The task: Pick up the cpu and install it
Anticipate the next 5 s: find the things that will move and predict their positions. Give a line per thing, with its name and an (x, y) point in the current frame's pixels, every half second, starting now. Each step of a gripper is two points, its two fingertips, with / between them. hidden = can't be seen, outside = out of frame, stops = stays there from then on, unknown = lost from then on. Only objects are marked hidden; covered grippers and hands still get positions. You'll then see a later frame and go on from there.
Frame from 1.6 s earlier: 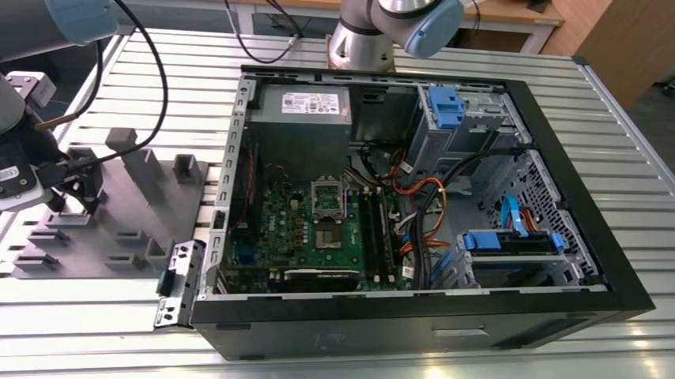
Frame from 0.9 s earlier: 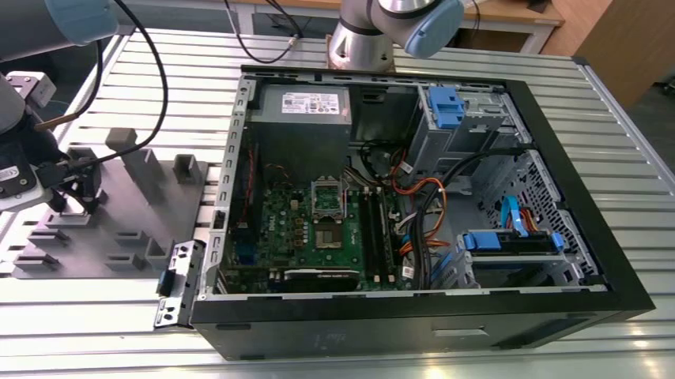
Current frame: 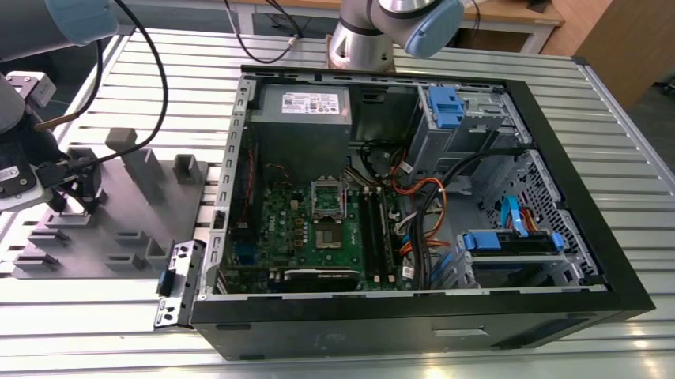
small square CPU chip: (73, 215) (71, 213) (70, 212) (69, 211) (68, 210) (67, 209) (65, 207) (61, 204) (57, 200) (54, 197) (53, 196)
gripper: (96, 217)/(70, 217) (96, 216)/(69, 217) (95, 214)/(68, 215) (94, 214)/(67, 214) (93, 214)/(66, 214) (93, 214)/(66, 214) (90, 211)/(63, 211) (86, 207)/(58, 207) (82, 202)/(54, 203) (78, 198)/(49, 199) (78, 198)/(49, 199)

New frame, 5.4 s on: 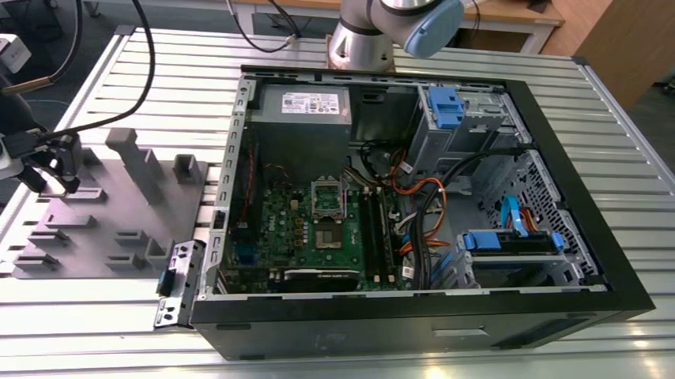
small square CPU chip: (53, 196) (52, 195) (51, 194) (51, 194) (49, 192) (47, 190) (45, 188) stops
gripper: (78, 198)/(49, 198) (77, 197)/(48, 198) (77, 197)/(48, 197) (76, 197)/(47, 197) (75, 195)/(46, 195) (72, 192)/(43, 193) (72, 191)/(42, 192) stops

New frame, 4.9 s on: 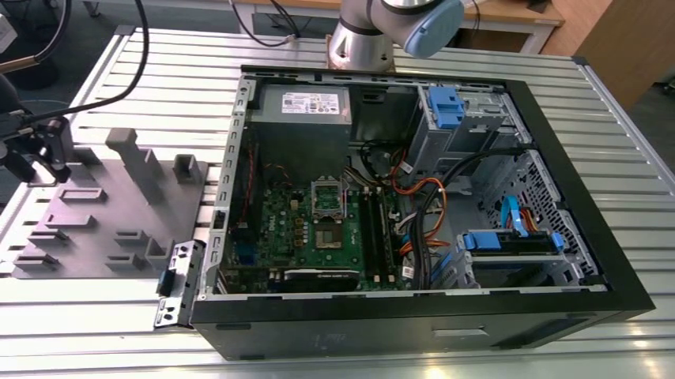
small square CPU chip: (42, 185) (41, 184) (41, 183) (39, 181) (36, 179) (33, 176) (27, 171) (24, 168) (22, 166) stops
gripper: (68, 188)/(38, 189) (67, 187)/(37, 187) (67, 187)/(36, 187) (66, 186)/(36, 186) (63, 183)/(32, 183) (60, 179)/(28, 180) (56, 175)/(24, 175) (52, 171)/(19, 171) stops

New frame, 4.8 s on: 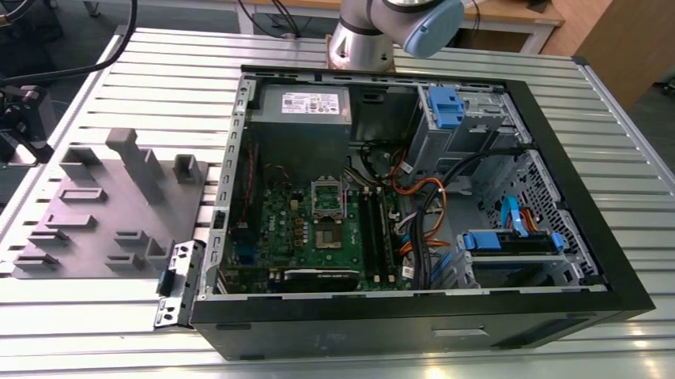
small square CPU chip: (21, 165) (17, 160) (13, 155) (8, 150) (4, 145) (2, 142) (0, 139) stops
gripper: (50, 169)/(17, 169) (50, 169)/(17, 169) (47, 166)/(14, 167) (41, 160)/(7, 160) (32, 151)/outside (26, 145)/outside (25, 144)/outside (24, 143)/outside (24, 143)/outside stops

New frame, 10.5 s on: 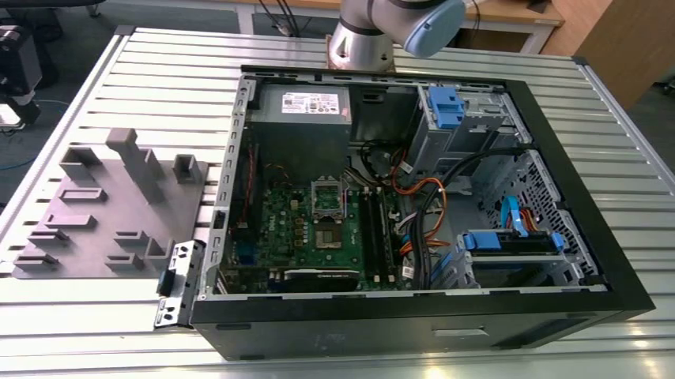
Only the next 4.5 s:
small square CPU chip: (6, 127) (18, 128) (29, 128) (40, 128) (51, 129) (60, 129) (69, 130) (78, 130) (88, 130) (100, 130)
gripper: (32, 131)/outside (44, 131)/(6, 131) (57, 132)/(19, 131) (70, 132)/(33, 132) (81, 132)/(44, 132) (90, 132)/(53, 132) (96, 132)/(60, 132) (104, 132)/(67, 132) (111, 132)/(75, 132) (124, 133)/(88, 132)

